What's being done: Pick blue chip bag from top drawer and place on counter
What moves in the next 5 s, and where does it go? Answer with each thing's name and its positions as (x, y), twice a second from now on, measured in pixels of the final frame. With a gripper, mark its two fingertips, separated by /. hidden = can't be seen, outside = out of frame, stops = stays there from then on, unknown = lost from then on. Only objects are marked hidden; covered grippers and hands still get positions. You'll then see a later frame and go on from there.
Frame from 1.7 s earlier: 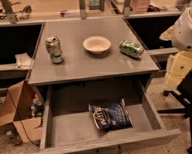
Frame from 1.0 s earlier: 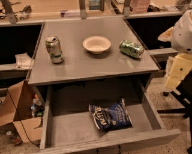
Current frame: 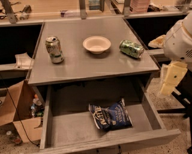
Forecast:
robot gripper: (149, 45)/(161, 96) (139, 57)/(151, 106) (136, 61)/(147, 110) (133, 64)/(145, 113) (128, 72)/(138, 120) (123, 78)/(132, 124) (121, 82)/(130, 126) (122, 84)/(130, 126) (122, 86)/(130, 126) (118, 88)/(126, 128) (117, 89)/(124, 128)

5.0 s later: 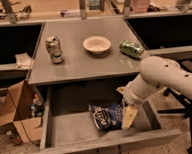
blue chip bag: (111, 116) (111, 116) (111, 116) (111, 116) (111, 116) (111, 117) (111, 117) (112, 116) (116, 113) (119, 112) (123, 110)
robot gripper: (117, 89)/(124, 128) (113, 91)/(120, 128) (111, 94)/(117, 129) (110, 98)/(115, 129) (109, 101)/(113, 129) (109, 105)/(111, 124) (109, 108)/(110, 120) (110, 108)/(111, 119) (114, 105)/(115, 115) (118, 103)/(118, 113) (121, 100)/(121, 111)

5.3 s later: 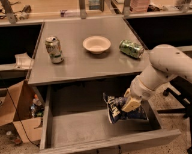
blue chip bag: (125, 109) (128, 106) (132, 103) (133, 97) (133, 86) (131, 77) (131, 77) (127, 70) (123, 64) (118, 59) (113, 59)
robot gripper: (123, 99)/(123, 110) (126, 96)/(127, 108) (131, 92)/(132, 105) (131, 86)/(132, 99) (132, 74)/(132, 88) (130, 66)/(131, 80) (130, 65)/(130, 79) (126, 58)/(126, 72) (121, 52)/(122, 65) (117, 47)/(118, 60) (112, 47)/(113, 60)

